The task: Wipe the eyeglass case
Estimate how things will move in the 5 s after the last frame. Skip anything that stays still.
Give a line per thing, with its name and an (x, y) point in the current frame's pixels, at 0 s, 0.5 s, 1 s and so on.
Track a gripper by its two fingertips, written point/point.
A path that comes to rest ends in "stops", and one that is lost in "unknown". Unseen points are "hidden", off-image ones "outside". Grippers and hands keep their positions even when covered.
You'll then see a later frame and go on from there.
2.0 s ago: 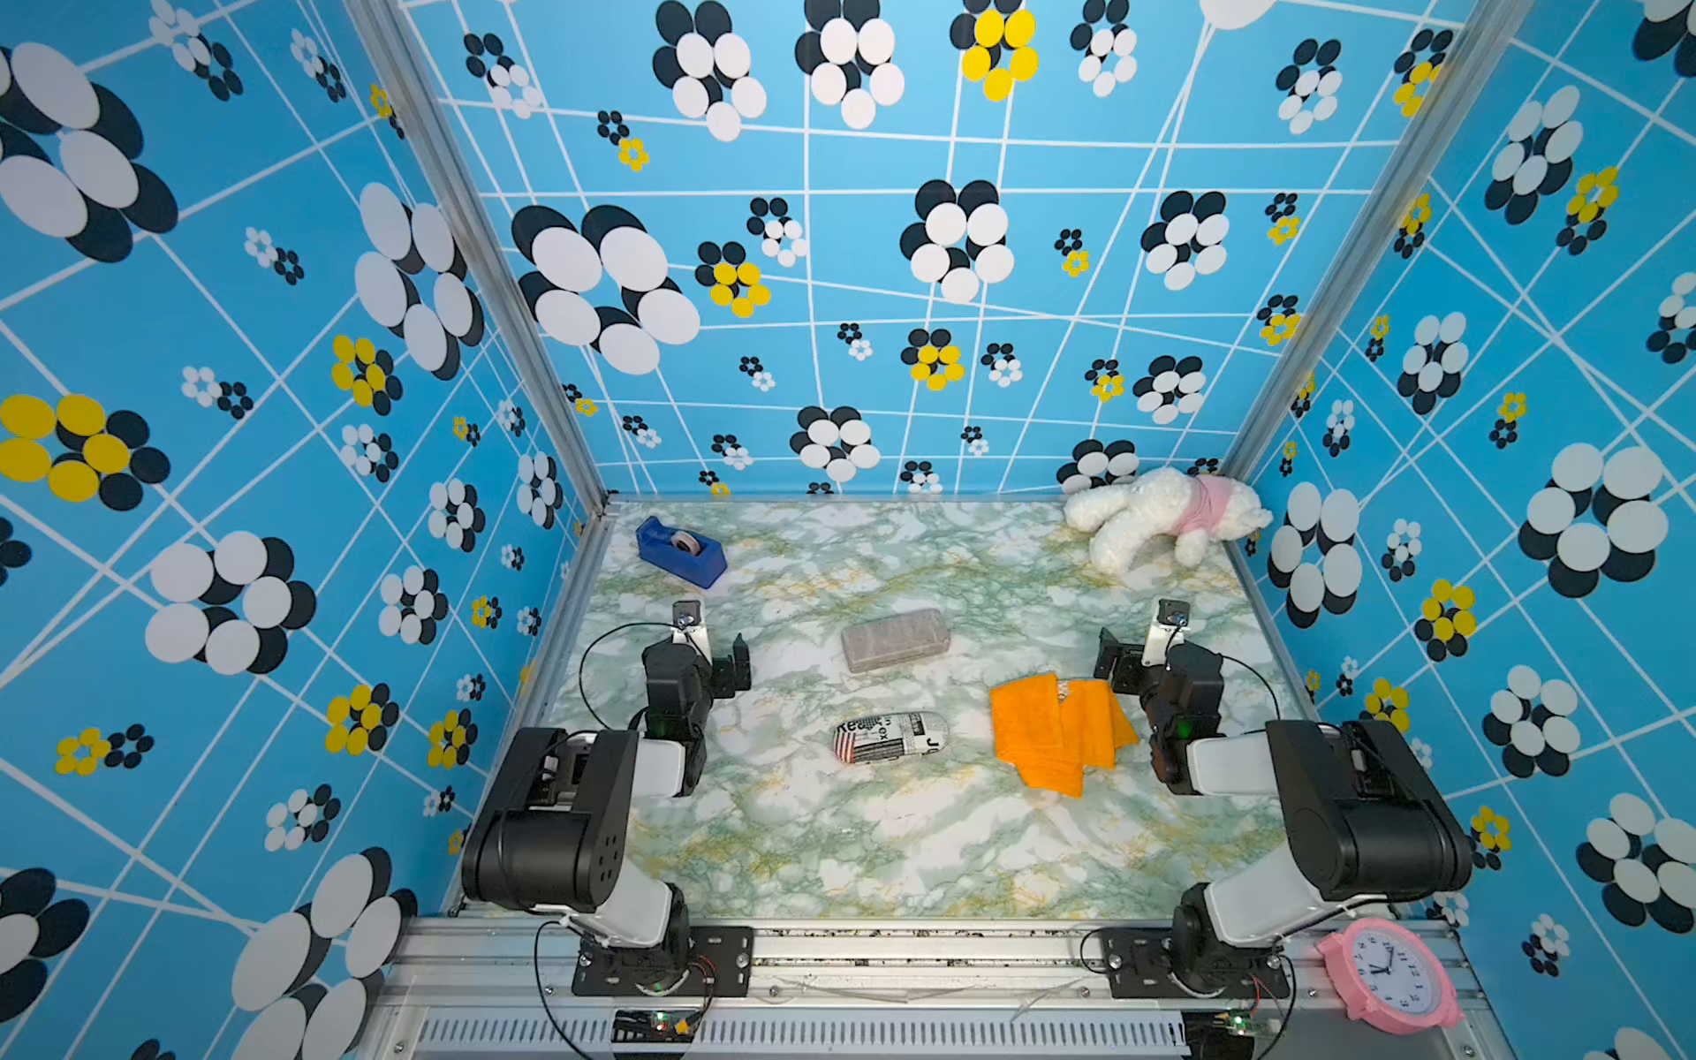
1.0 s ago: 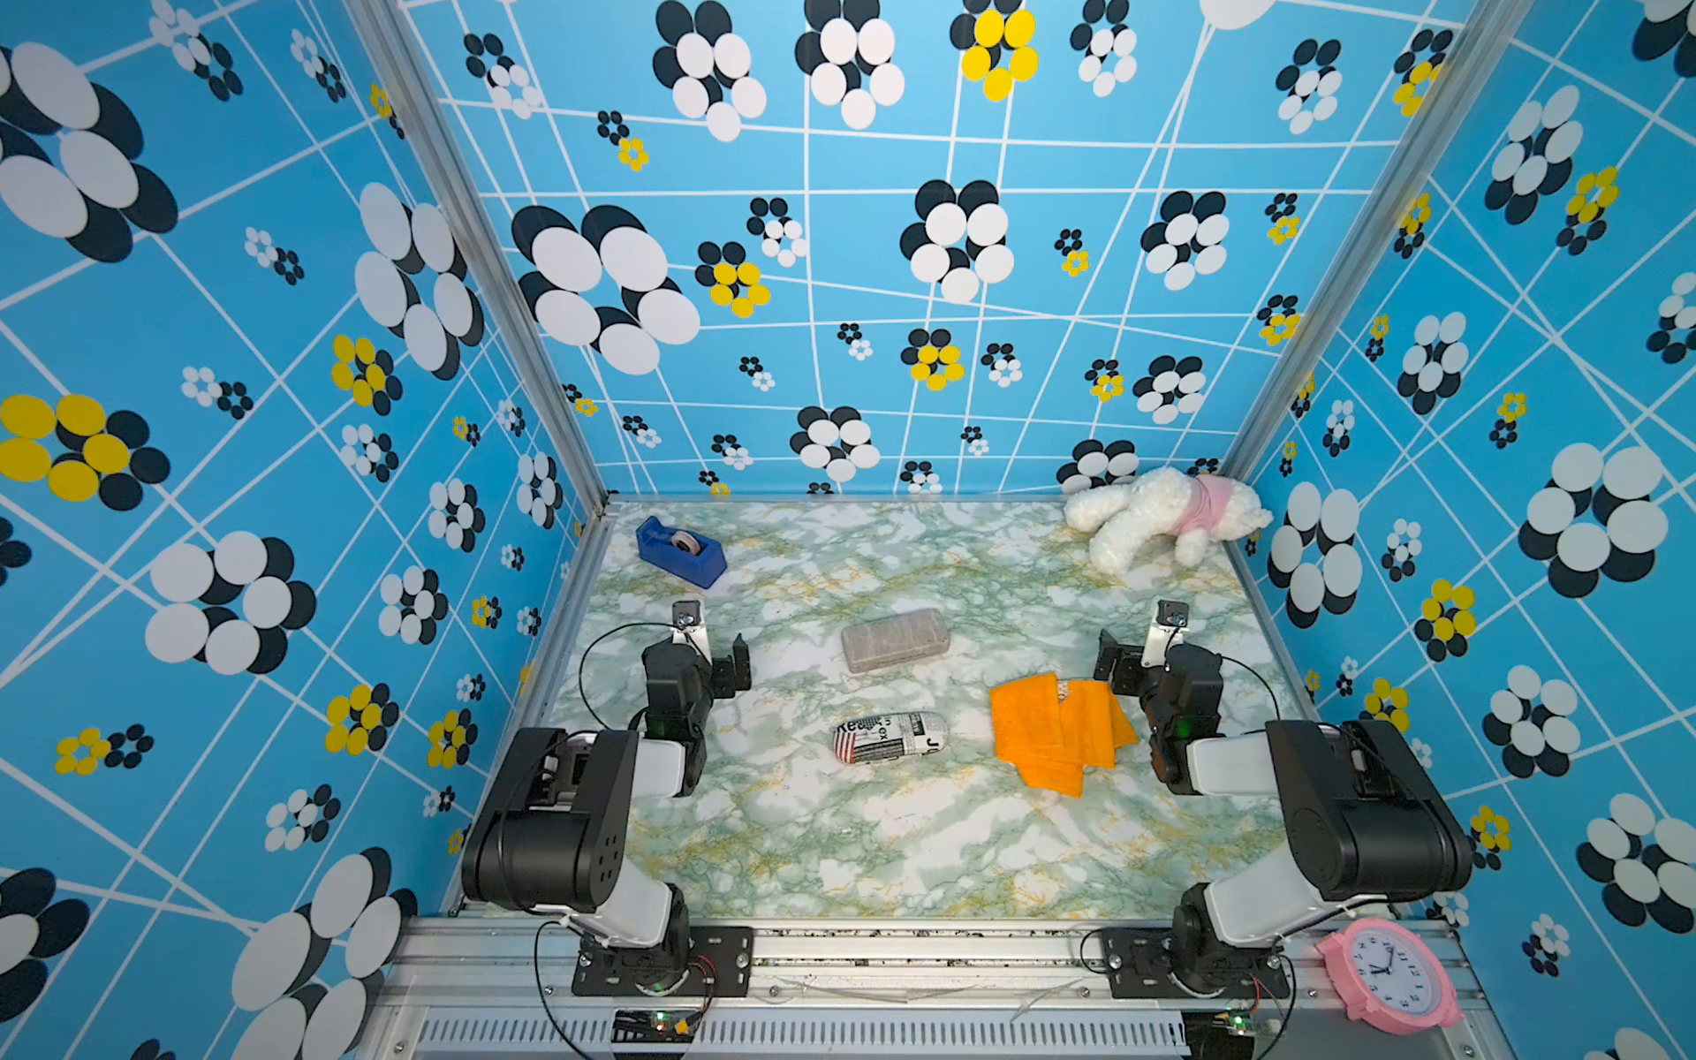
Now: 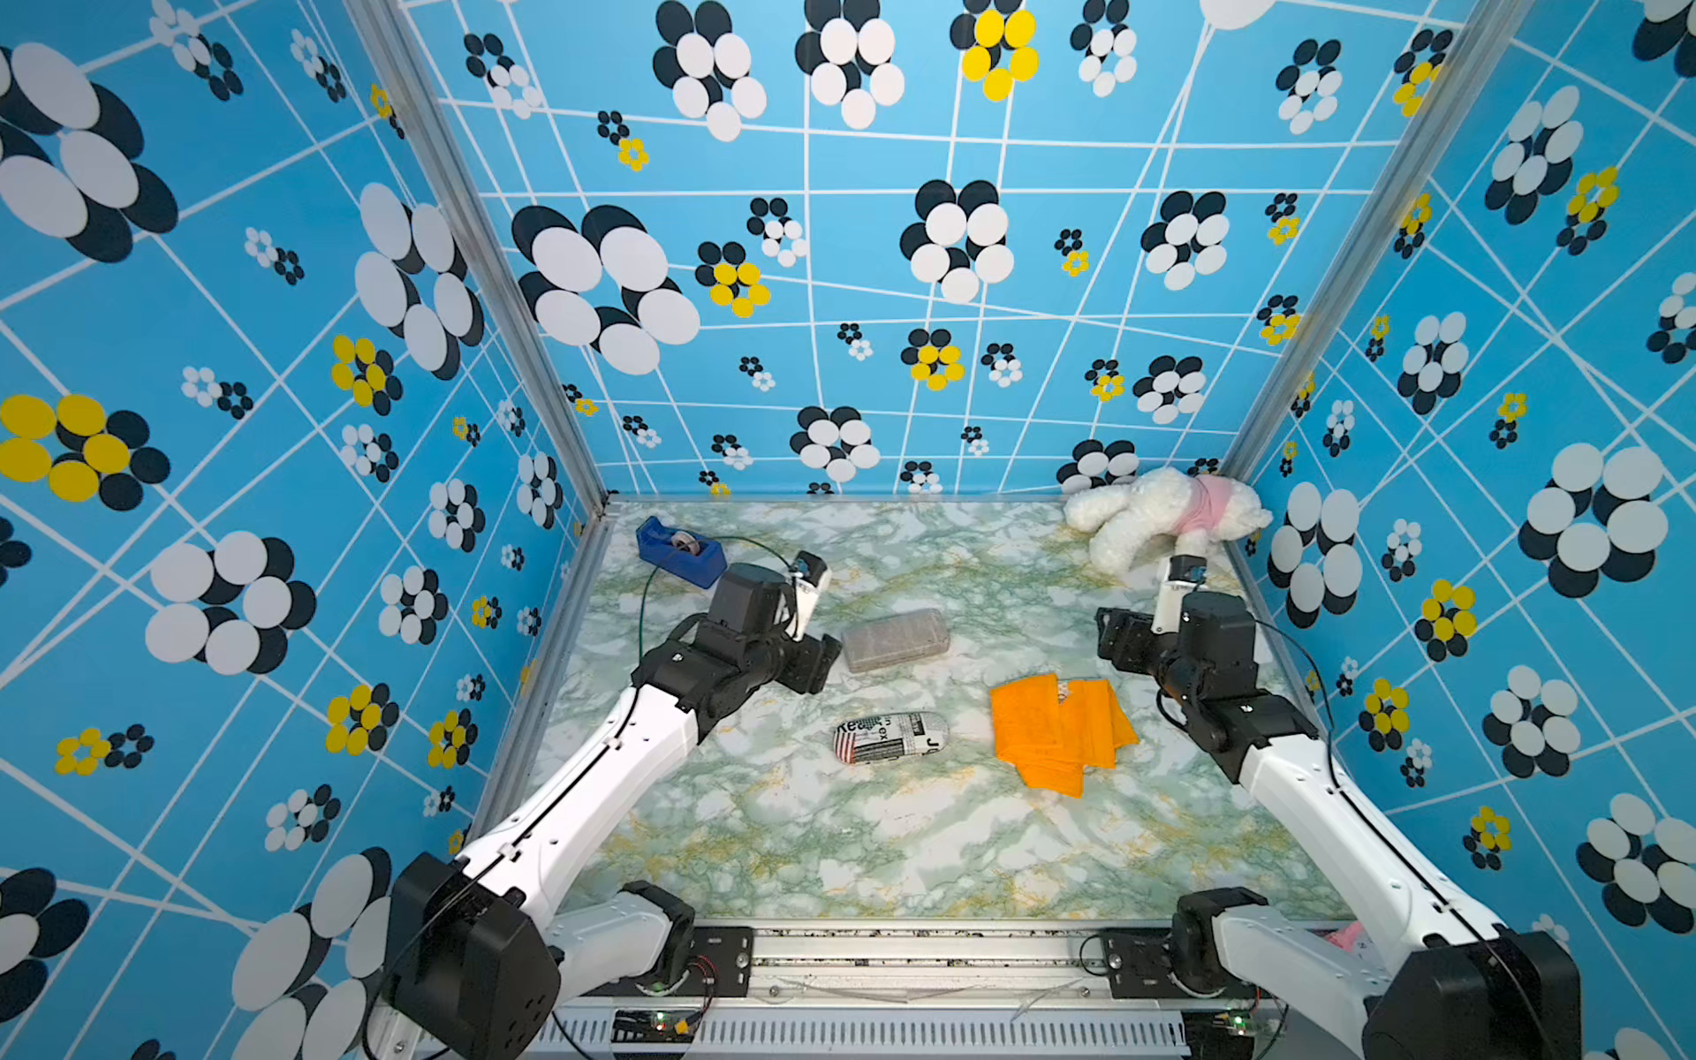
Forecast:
newspaper-print eyeglass case: (888, 737) (888, 737) (888, 737) (888, 737) (889, 736) (892, 731) (894, 729) (896, 734) (912, 736) (946, 739) (965, 745)
orange cloth: (1060, 731) (1060, 731) (1060, 731) (1060, 731) (1060, 731) (1060, 731) (1059, 731) (1057, 731) (1048, 748) (1034, 774) (1023, 779)
robot's left gripper: (795, 627)/(840, 650) (849, 714)/(870, 768) (855, 713)/(869, 770) (859, 715)/(872, 766) (856, 721)/(868, 770) (853, 728)/(863, 765) (863, 722)/(875, 760) (856, 728)/(870, 767) (866, 740)/(880, 778) (918, 726)/(932, 765) (945, 735)/(956, 775)
robot's right gripper: (1101, 612)/(1151, 620) (1029, 646)/(1083, 643) (1021, 662)/(1076, 658) (1019, 662)/(1074, 658) (1018, 662)/(1073, 658) (1023, 672)/(1073, 671) (1009, 729)/(1066, 718) (1011, 730)/(1047, 724) (1045, 728)/(1050, 728) (1010, 763)/(1014, 764) (989, 757)/(992, 758)

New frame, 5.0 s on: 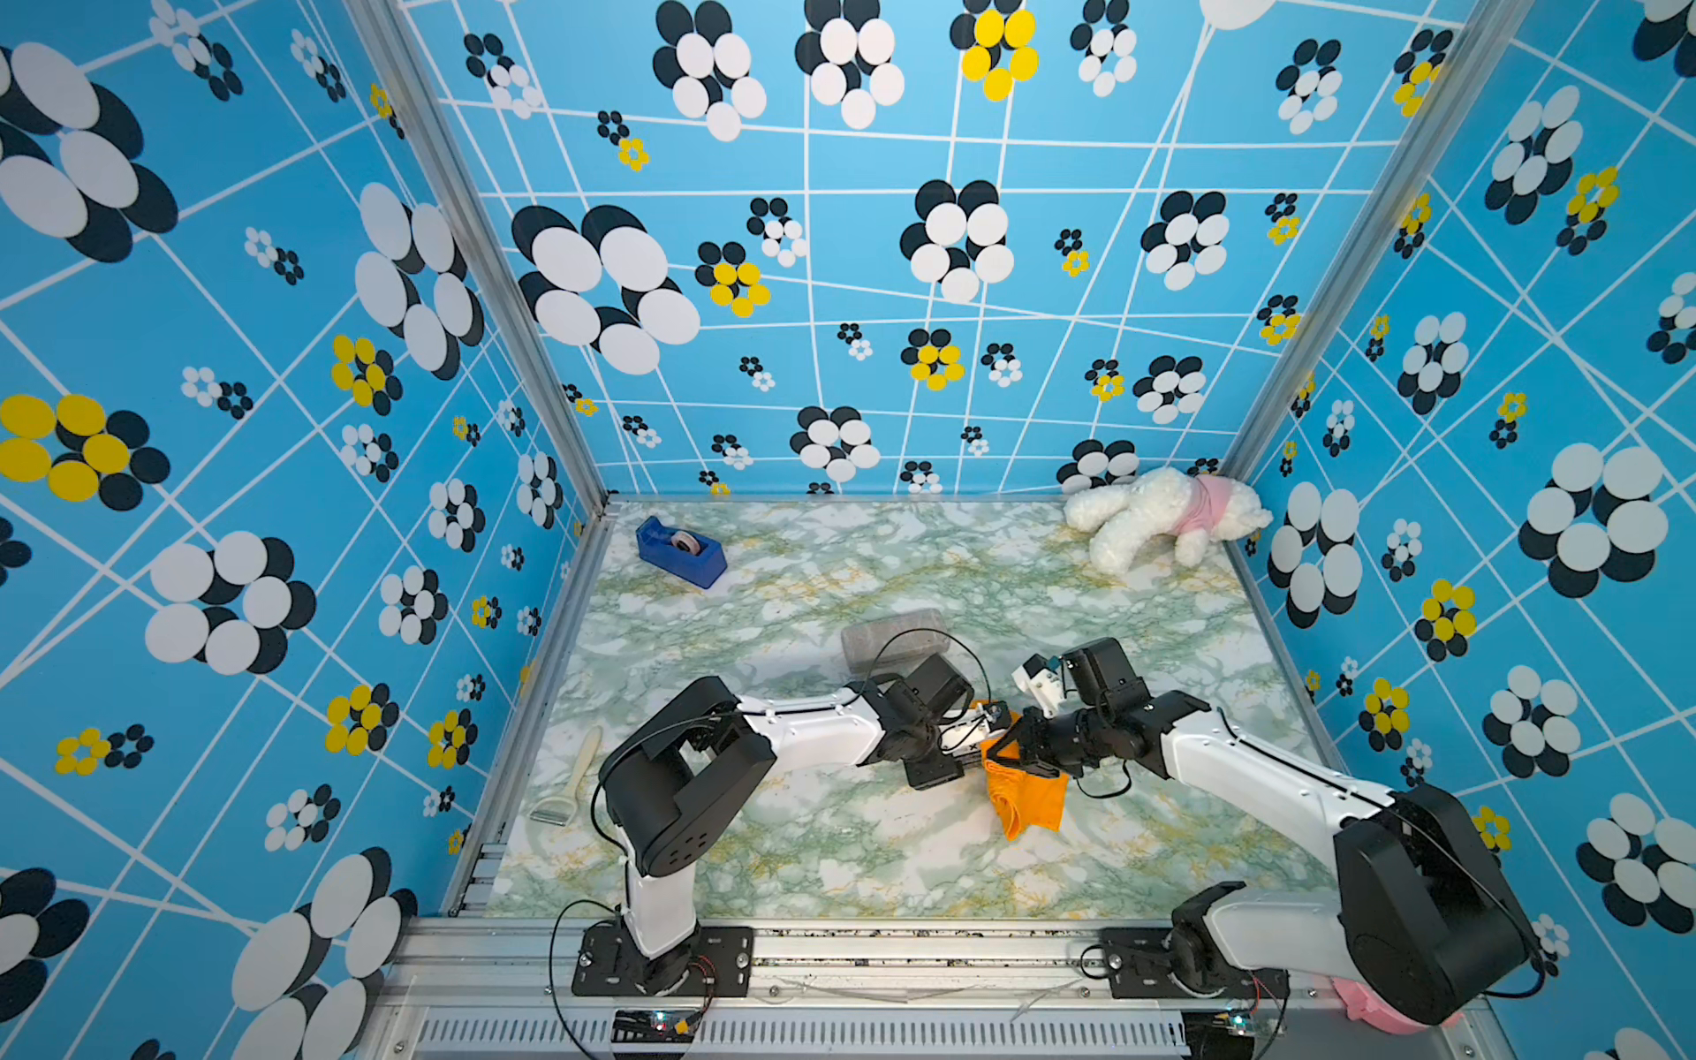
orange cloth: (1023, 779) (1004, 784) (1039, 742) (1015, 745) (999, 739) (1034, 750) (1032, 748) (1030, 746) (1028, 745) (1010, 755) (1047, 734)
robot's right gripper: (989, 757)/(992, 758) (972, 762)/(975, 763) (1010, 719)/(1014, 721) (984, 730)/(987, 732) (969, 726)/(971, 729) (1009, 734)/(1012, 736) (998, 735)/(1001, 738) (989, 736)/(992, 738) (1004, 722)/(1007, 725) (980, 741)/(983, 743) (1021, 711)/(1025, 714)

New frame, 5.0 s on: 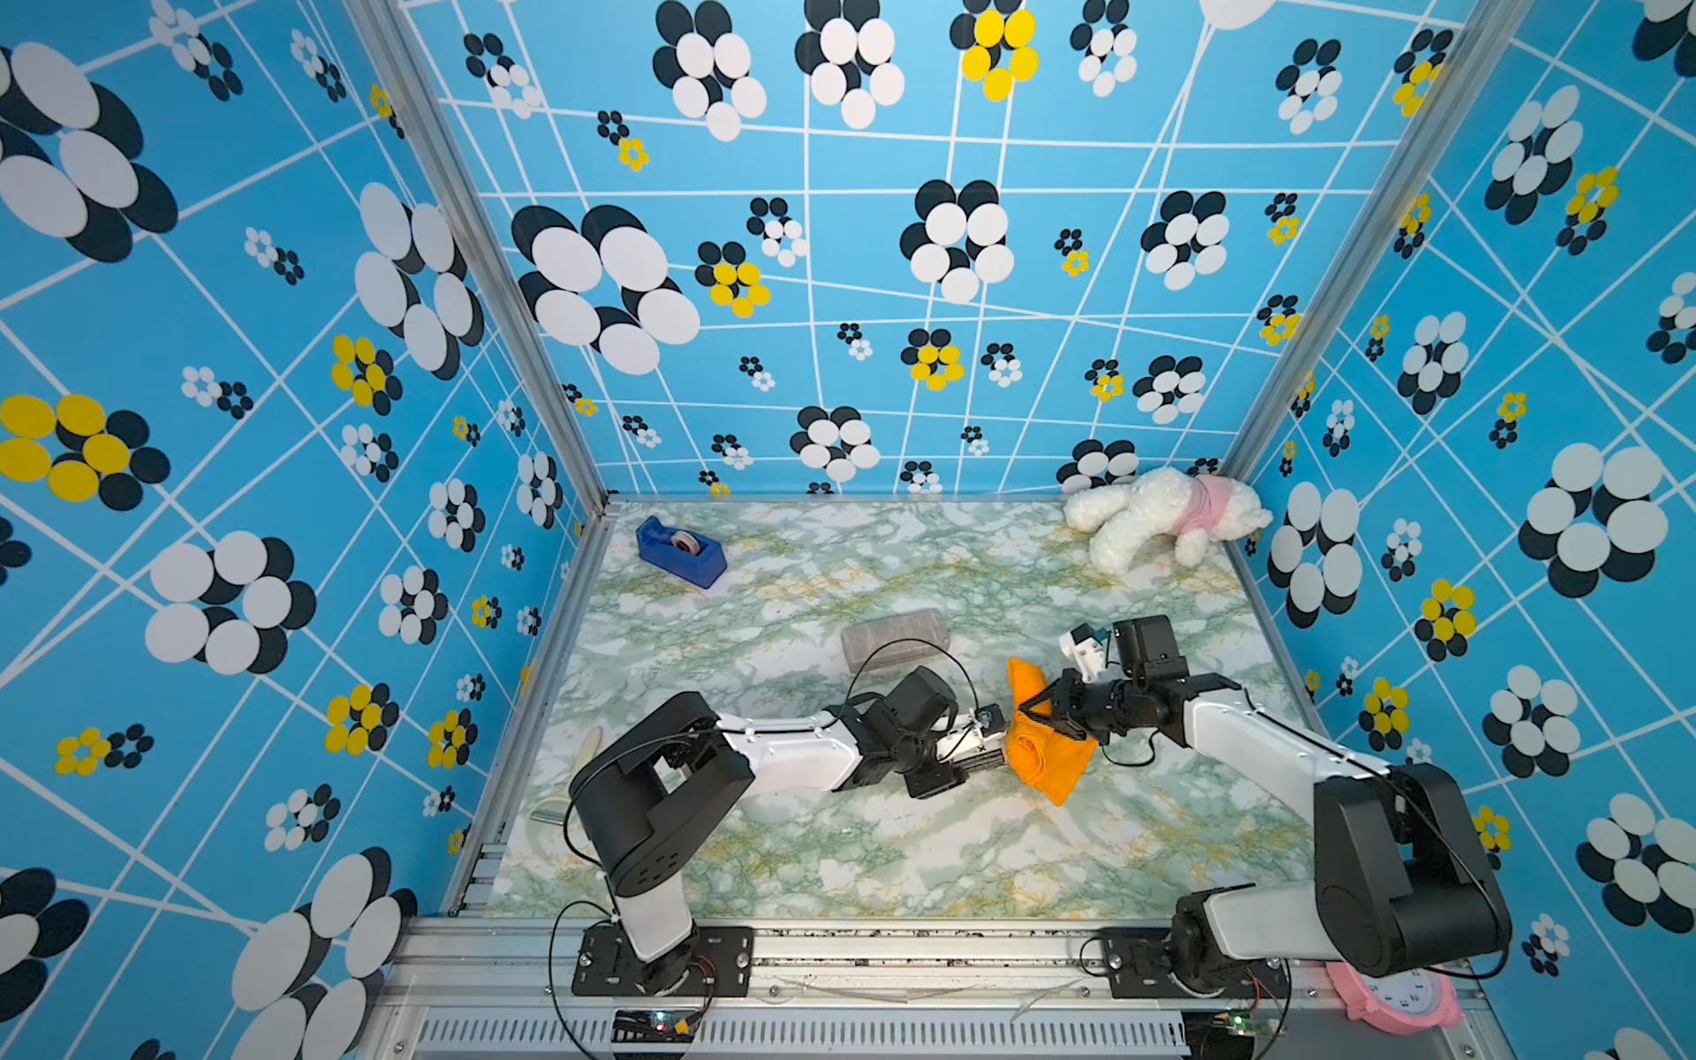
newspaper-print eyeglass case: (965, 750) (978, 726) (973, 715) (965, 715) (967, 715) (966, 714) (969, 711) (965, 713) (983, 720) (986, 692) (996, 681)
orange cloth: (1047, 734) (1057, 705) (1009, 731) (1029, 713) (1000, 721) (1002, 707) (1025, 688) (981, 709) (1033, 625) (1036, 609) (994, 644)
robot's left gripper: (951, 735)/(964, 775) (951, 724)/(971, 756) (955, 715)/(979, 737) (946, 722)/(969, 741) (948, 722)/(970, 739) (944, 729)/(966, 743) (947, 723)/(969, 737) (947, 726)/(968, 740) (943, 719)/(965, 748) (945, 671)/(949, 712) (984, 655)/(976, 682)
robot's right gripper: (1021, 711)/(1025, 714) (1047, 695)/(1051, 695) (996, 732)/(1001, 731) (1006, 718)/(1010, 716) (1013, 705)/(1017, 704) (974, 719)/(978, 717) (1020, 675)/(1024, 674) (965, 715)/(968, 713) (1059, 616)/(1063, 616) (1029, 595)/(1033, 595) (974, 640)/(979, 639)

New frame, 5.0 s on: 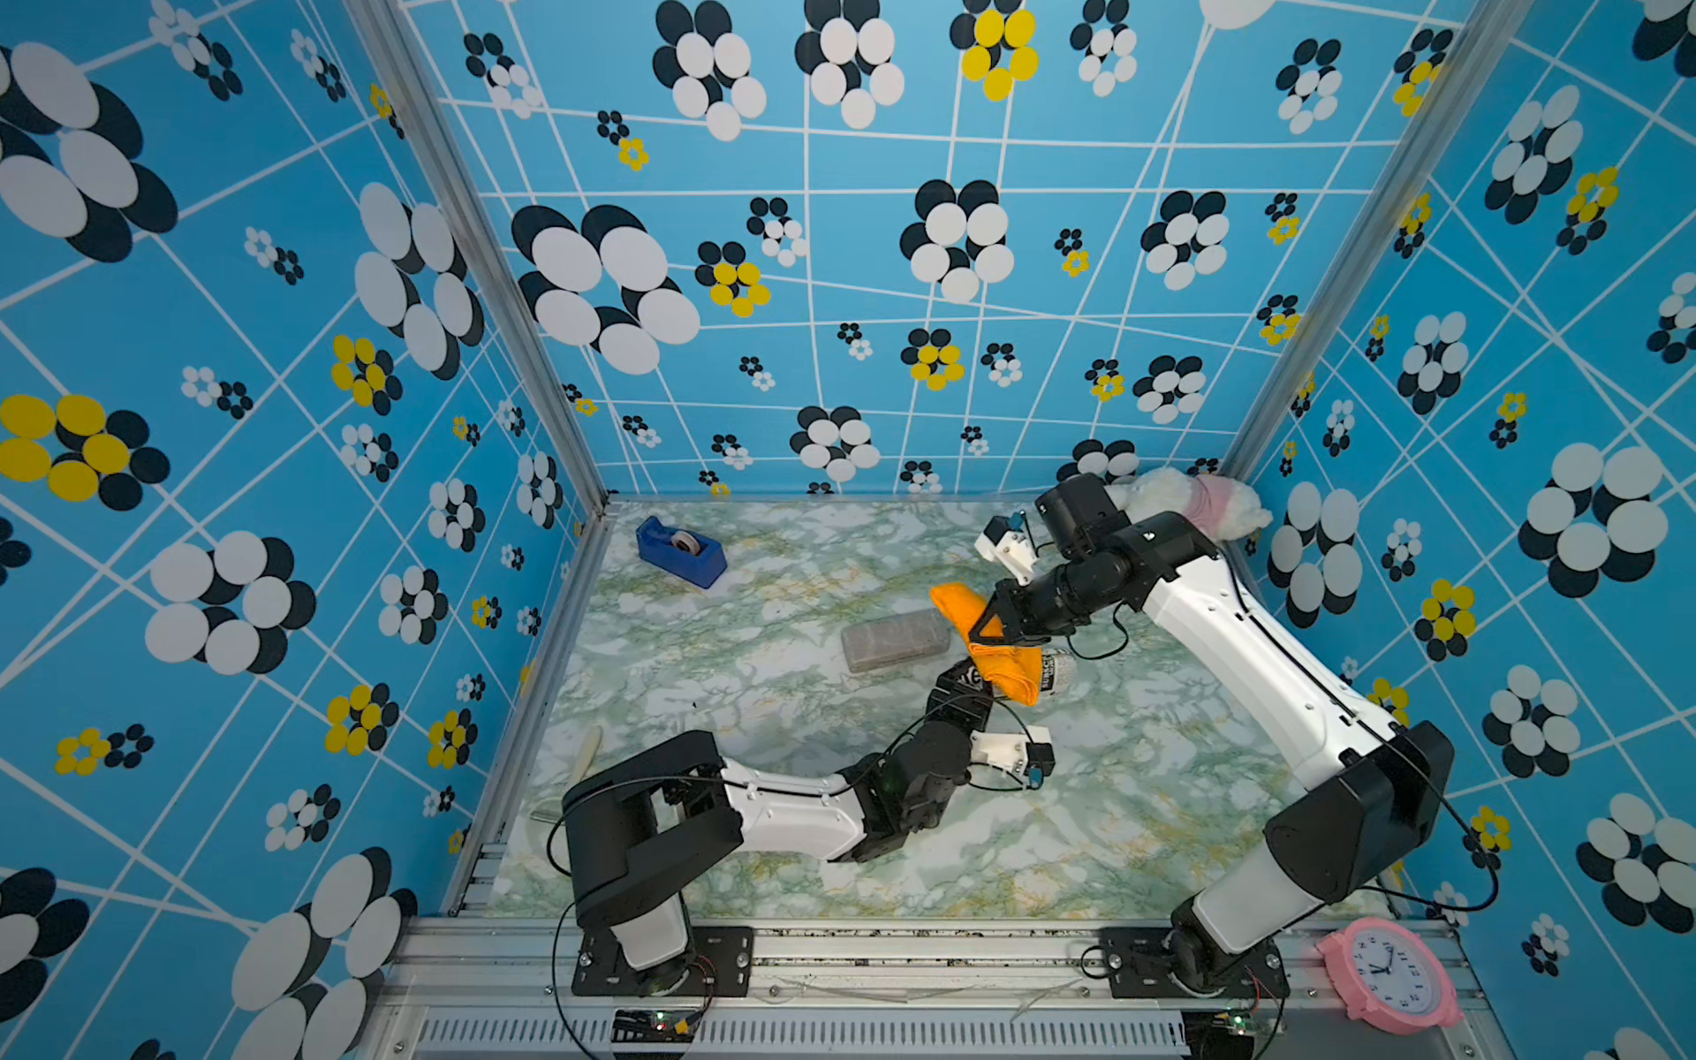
newspaper-print eyeglass case: (996, 681) (980, 686) (975, 684) (972, 684) (969, 680) (940, 647) (920, 651) (928, 673) stops
orange cloth: (994, 644) (1042, 655) (988, 660) (1002, 662) (1032, 672) (1051, 664) (1021, 647) (996, 623) (996, 655) (988, 607) (988, 655)
robot's left gripper: (984, 655)/(976, 682) (970, 664)/(958, 690) (966, 658)/(955, 684) (963, 658)/(950, 683) (961, 658)/(949, 683) (922, 634)/(928, 667) (875, 666)/(900, 707) stops
robot's right gripper: (974, 640)/(979, 639) (1023, 650)/(1028, 651) (975, 655)/(980, 654) (988, 663)/(993, 661) (1006, 679)/(1011, 678) (1057, 676)/(1062, 676) (1015, 624)/(1018, 623) (985, 613)/(987, 613) (986, 647)/(987, 648) (976, 601)/(978, 601) (974, 650)/(975, 651)

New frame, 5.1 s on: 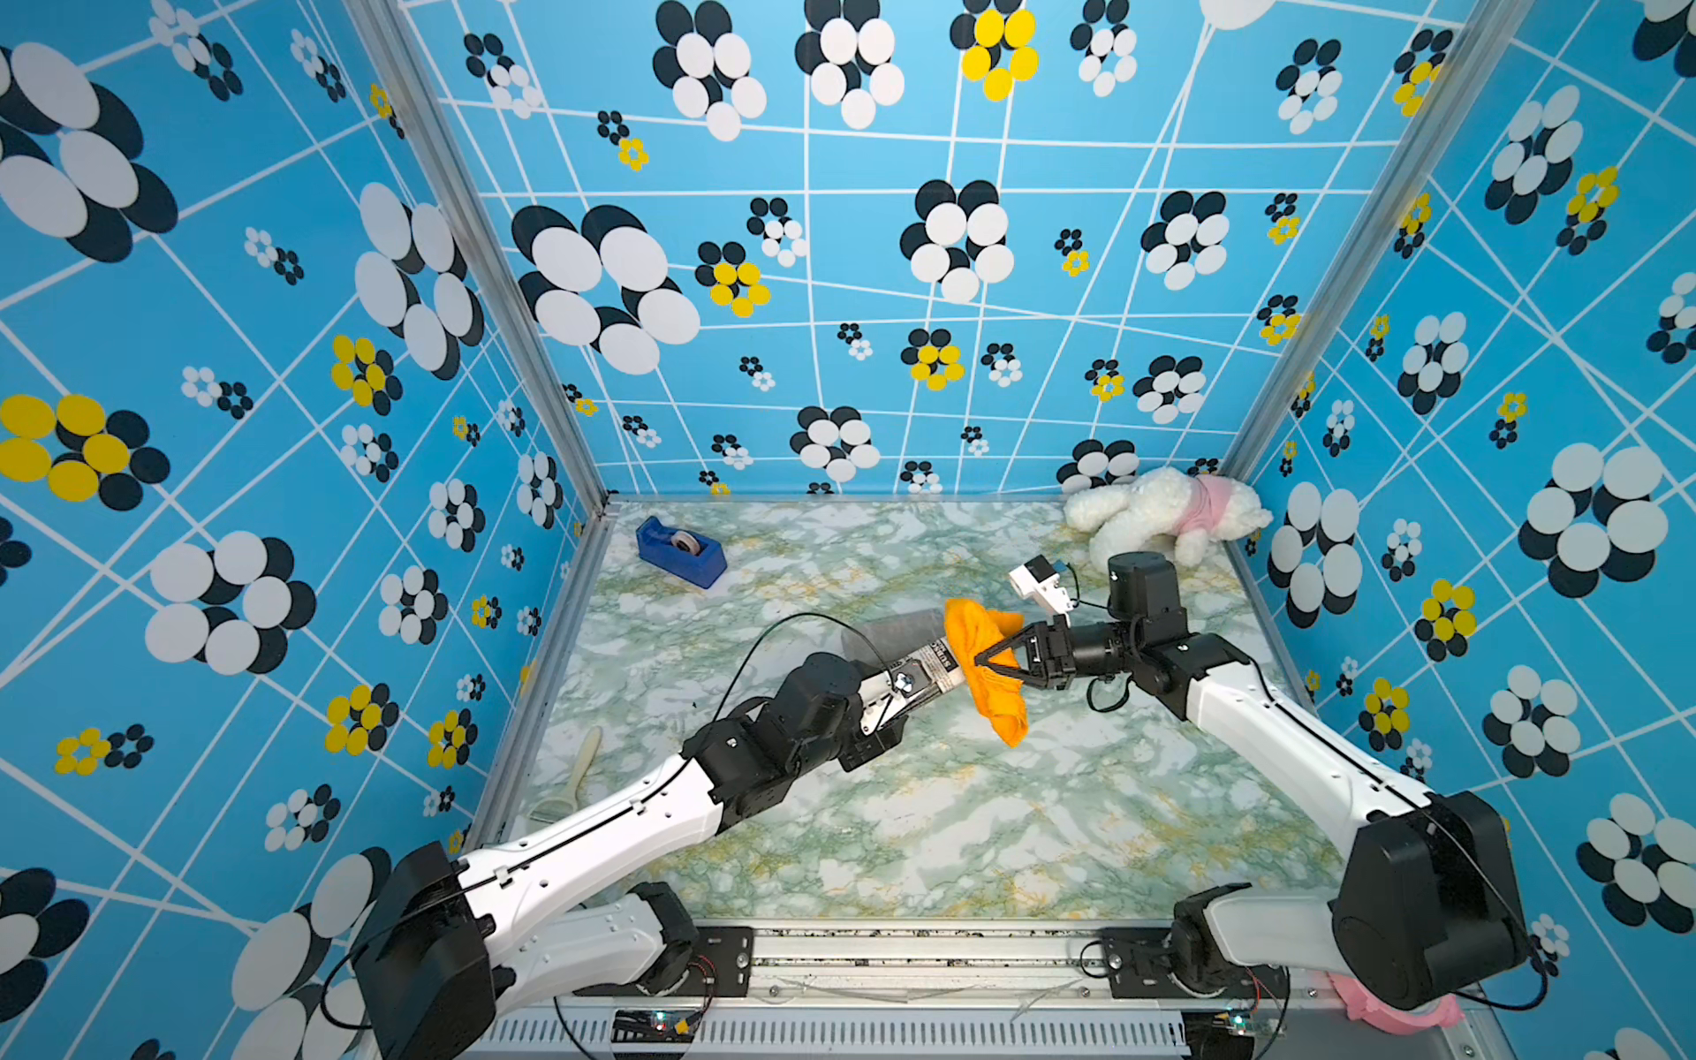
newspaper-print eyeglass case: (920, 676) (917, 666) (928, 688) (937, 695) (912, 672) (877, 587) (922, 566) (934, 587) (939, 601) stops
orange cloth: (988, 665) (998, 649) (986, 639) (987, 635) (983, 664) (981, 674) (962, 625) (985, 568) (986, 563) (990, 578) (961, 634)
robot's left gripper: (879, 673)/(903, 714) (879, 658)/(903, 700) (897, 678)/(914, 724) (892, 684)/(907, 731) (863, 658)/(883, 700) (837, 609)/(872, 627) (914, 611)/(922, 602) (937, 633)/(939, 619) stops
robot's right gripper: (976, 662)/(976, 664) (993, 638)/(993, 640) (981, 620)/(982, 621) (974, 634)/(975, 635) (975, 657)/(975, 659) (986, 662)/(988, 661) (946, 634)/(949, 630) (985, 555)/(989, 552) (958, 600)/(961, 596) (986, 559)/(990, 557) (959, 613)/(961, 610)

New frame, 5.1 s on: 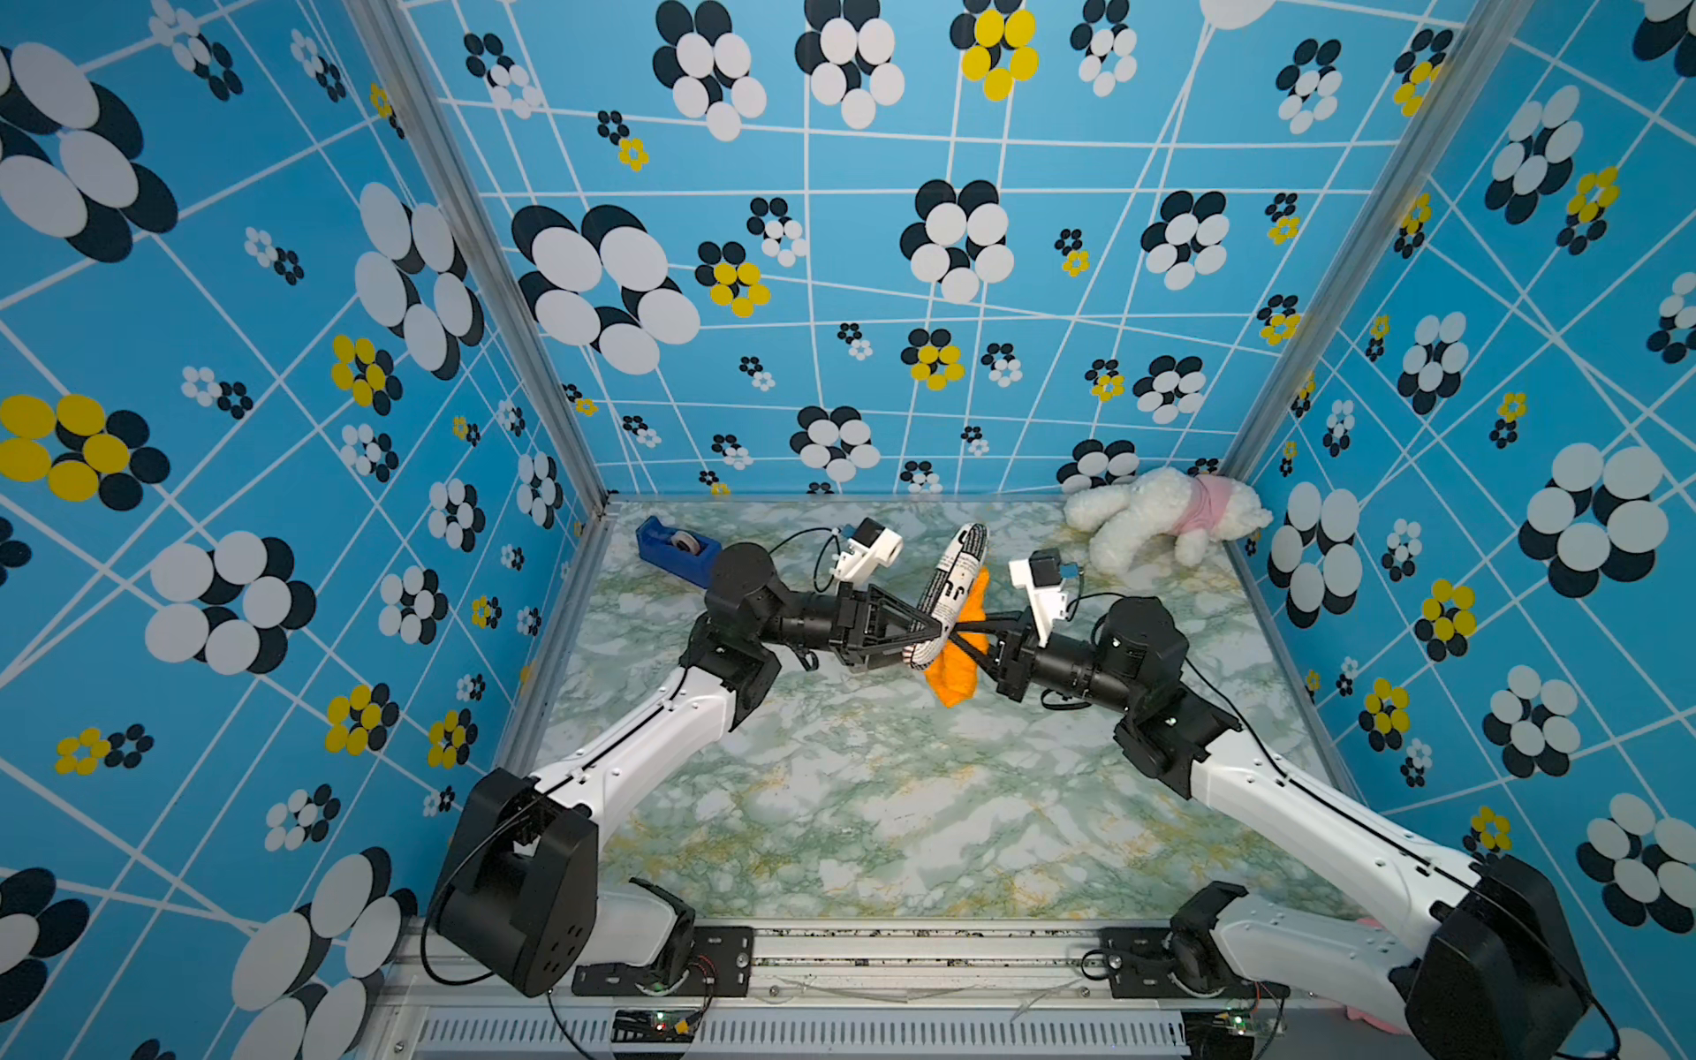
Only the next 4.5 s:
orange cloth: (957, 641) (976, 609) (996, 564) (991, 581) (970, 618) (938, 676) (959, 639) (967, 591) (939, 669) (989, 618)
robot's left gripper: (940, 644)/(940, 630) (942, 641)/(941, 628) (939, 646)/(940, 632) (937, 649)/(939, 634) (934, 650)/(936, 638) (934, 628)/(938, 613) (935, 616)/(939, 599) (933, 616)/(937, 598) (932, 612)/(935, 594) (933, 634)/(940, 616)
robot's right gripper: (948, 626)/(950, 623) (992, 582)/(995, 579) (976, 574)/(979, 570) (967, 615)/(970, 611) (971, 579)/(975, 575) (930, 677)/(933, 672) (946, 644)/(949, 640) (949, 599)/(953, 595) (929, 668)/(931, 664) (995, 559)/(1000, 557)

